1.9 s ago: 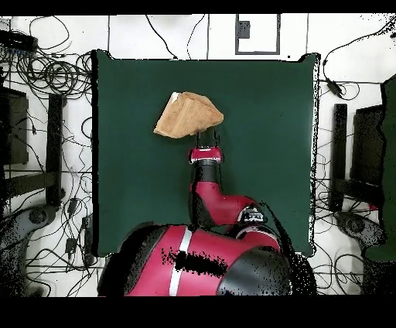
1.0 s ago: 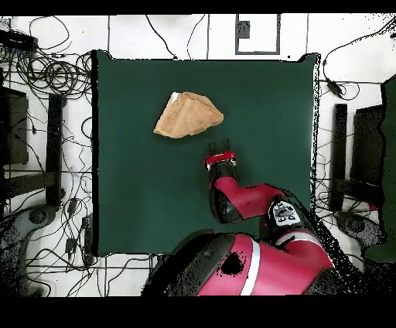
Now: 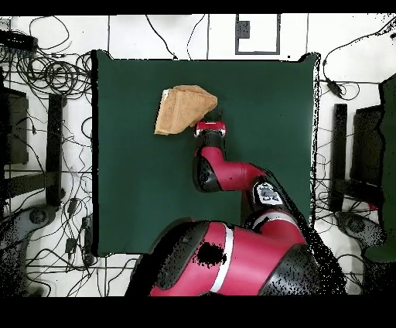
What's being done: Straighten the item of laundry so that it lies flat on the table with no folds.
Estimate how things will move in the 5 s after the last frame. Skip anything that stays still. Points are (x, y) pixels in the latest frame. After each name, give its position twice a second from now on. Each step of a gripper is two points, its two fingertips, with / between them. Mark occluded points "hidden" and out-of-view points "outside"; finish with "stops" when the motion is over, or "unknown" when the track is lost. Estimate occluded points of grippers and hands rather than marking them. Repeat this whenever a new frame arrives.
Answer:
tan folded towel: (183, 108) (183, 107) (179, 106) (180, 104) (180, 103) (179, 101) (177, 100) (172, 99) (167, 98) (161, 98) (152, 97)
robot gripper: (204, 110)/(220, 109) (204, 106)/(220, 106) (199, 104)/(215, 102) (198, 102)/(213, 100) (198, 100)/(212, 98) (197, 97)/(211, 96) (195, 94)/(209, 94) (190, 91)/(202, 92) (186, 90)/(196, 92) (181, 90)/(191, 93) (171, 91)/(184, 91)

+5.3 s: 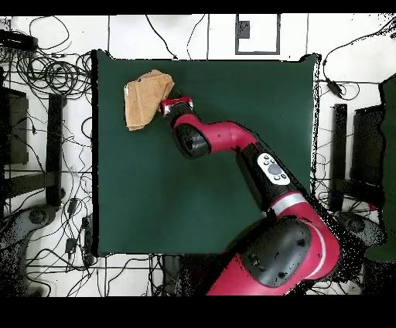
robot gripper: (165, 92)/(179, 89) (160, 88)/(174, 83) (159, 87)/(171, 81) (160, 85)/(169, 79) (177, 80)/(182, 76) (187, 78)/(191, 75) (199, 79)/(207, 77) (213, 80)/(227, 80) (211, 79)/(224, 82) (210, 77)/(219, 82) (210, 74)/(217, 80)

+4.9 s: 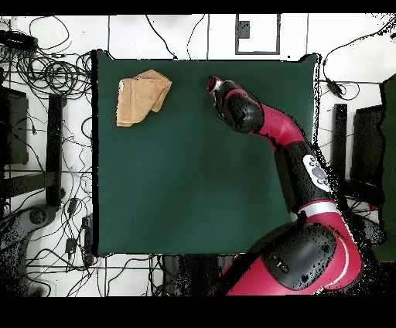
robot gripper: (210, 74)/(217, 80) (210, 72)/(217, 79) (207, 73)/(213, 79) (203, 74)/(209, 80) (195, 76)/(201, 82) (192, 77)/(198, 83) (190, 77)/(196, 83) (186, 80)/(192, 86) (184, 81)/(189, 87) (180, 82)/(185, 88) (178, 83)/(183, 89)

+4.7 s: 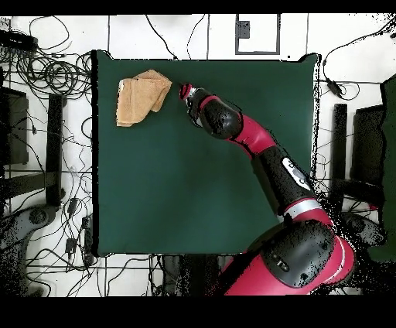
tan folded towel: (141, 97) (141, 97) (141, 97) (141, 97) (141, 97) (141, 97) (141, 97) (141, 97) (141, 97) (137, 99) (124, 106)
robot gripper: (179, 82)/(184, 88) (177, 83)/(182, 89) (174, 83)/(179, 89) (172, 82)/(177, 88) (171, 81)/(176, 87) (170, 81)/(174, 88) (168, 82)/(172, 88) (165, 83)/(169, 89) (162, 85)/(167, 90) (157, 90)/(161, 94) (145, 99)/(150, 102)

